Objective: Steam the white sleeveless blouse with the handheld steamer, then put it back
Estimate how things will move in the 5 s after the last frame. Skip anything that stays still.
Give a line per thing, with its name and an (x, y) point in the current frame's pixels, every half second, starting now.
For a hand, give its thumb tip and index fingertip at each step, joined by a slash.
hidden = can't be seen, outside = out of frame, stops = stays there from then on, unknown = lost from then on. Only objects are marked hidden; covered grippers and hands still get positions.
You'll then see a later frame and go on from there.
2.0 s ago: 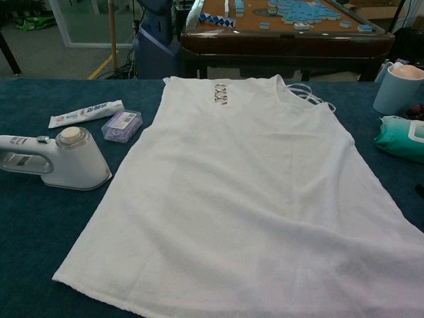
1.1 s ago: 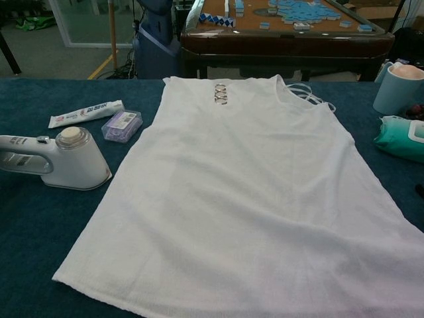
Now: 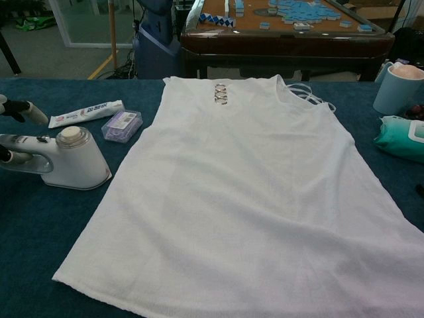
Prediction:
white handheld steamer: (59, 158) (60, 157) (65, 155) (69, 150) (76, 134) (94, 122) (129, 130) (164, 159) (162, 172) (130, 163) (110, 154)
left robot hand: (32, 156)/(47, 123) (38, 158)/(60, 128) (48, 157)/(63, 133) (56, 151)/(62, 131) (59, 138)/(64, 116) (73, 125)/(80, 101) (110, 129)/(116, 103) (144, 154)/(150, 131) (145, 166)/(151, 144) (112, 161)/(117, 140) (92, 152)/(97, 130)
right robot hand: outside outside outside outside outside (412, 174)/(367, 150) (382, 213)/(312, 200) (356, 234)/(294, 222) (357, 242)/(295, 230) stops

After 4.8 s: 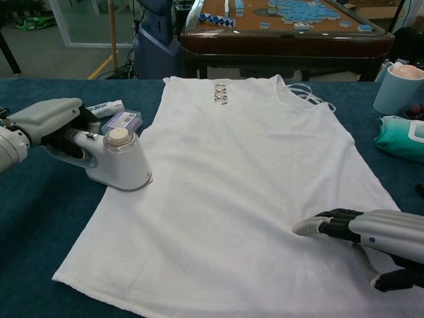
white handheld steamer: (105, 158) (118, 148) (147, 193) (121, 189) (94, 170) (119, 156) (179, 168) (186, 174) (165, 161) (141, 153) (111, 147)
left robot hand: (88, 156)/(93, 136) (97, 146)/(103, 122) (125, 187)/(134, 163) (99, 185)/(107, 162) (74, 167)/(81, 144) (100, 153)/(106, 129) (160, 165)/(166, 140) (170, 169)/(174, 146) (149, 161)/(153, 140) (127, 154)/(131, 134) (98, 149)/(101, 129)
right robot hand: (354, 244)/(292, 231) (354, 243)/(291, 230) (360, 243)/(296, 230) (358, 244)/(295, 230) (357, 244)/(295, 230) (361, 242)/(297, 230) (363, 243)/(299, 231) (360, 243)/(297, 229) (362, 242)/(299, 229) (364, 241)/(300, 229) (364, 238)/(300, 225)

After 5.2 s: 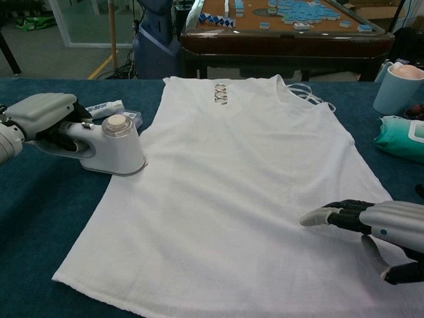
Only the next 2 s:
white handheld steamer: (98, 144) (65, 139) (64, 150) stops
left robot hand: (85, 146)/(87, 127) (50, 142)/(51, 124) (49, 157)/(60, 132) (46, 161)/(62, 111) outside
right robot hand: (364, 236)/(299, 222) (375, 180)/(307, 159) (409, 118)/(344, 88) (422, 100)/(367, 66) outside

